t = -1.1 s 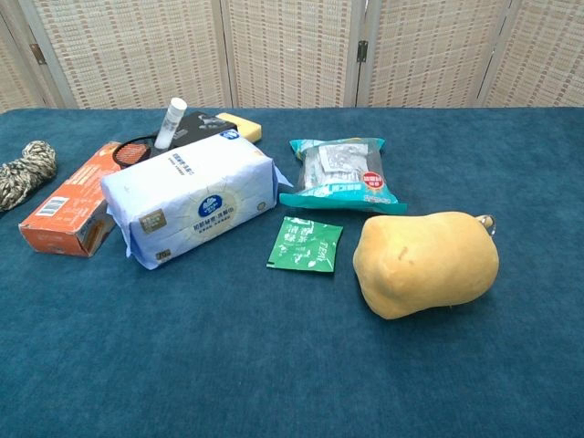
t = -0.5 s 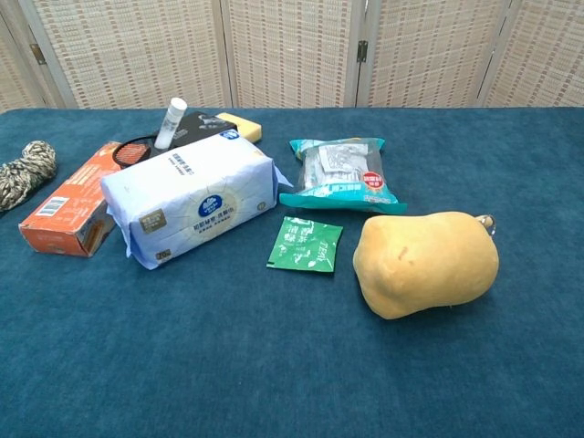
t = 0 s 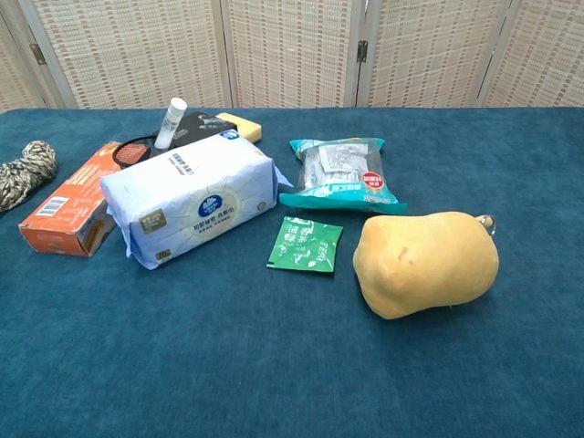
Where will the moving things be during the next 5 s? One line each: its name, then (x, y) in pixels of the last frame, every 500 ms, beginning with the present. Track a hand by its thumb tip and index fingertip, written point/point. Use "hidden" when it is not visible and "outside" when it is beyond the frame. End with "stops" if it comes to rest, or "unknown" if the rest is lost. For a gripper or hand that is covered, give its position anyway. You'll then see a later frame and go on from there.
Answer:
clear test tube with white cap: (160, 151) (160, 151) (160, 151) (160, 151) (160, 151) (160, 147) (162, 124) (136, 59) (123, 42) (115, 49) (123, 31)
left robot hand: outside (102, 155)/(123, 126) (140, 150)/(153, 125) (161, 146)/(167, 122) (167, 145)/(168, 121) (168, 141)/(166, 117) (165, 119)/(159, 93) (131, 38)/(121, 24) (112, 1)/(102, 0) (109, 2)/(102, 0) (111, 6)/(103, 1)

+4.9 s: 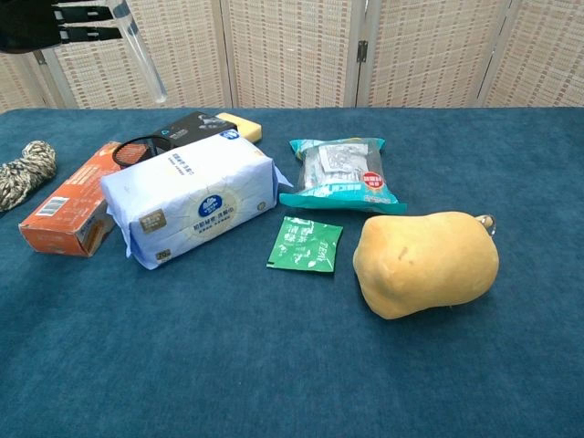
clear test tube with white cap: (127, 27) (107, 46) (138, 22) (134, 39) (136, 51) (145, 46) (119, 66) (135, 57) (133, 75) (141, 105) (156, 133)
left robot hand: (111, 0)/(102, 0) (112, 28)/(104, 5) (126, 0)/(115, 0) (126, 9)/(117, 2) (136, 32)/(125, 6) (130, 8)/(120, 0) (123, 65)/(119, 27) (128, 31)/(116, 8) (130, 59)/(119, 32) (139, 101)/(133, 67) (128, 116)/(131, 72)

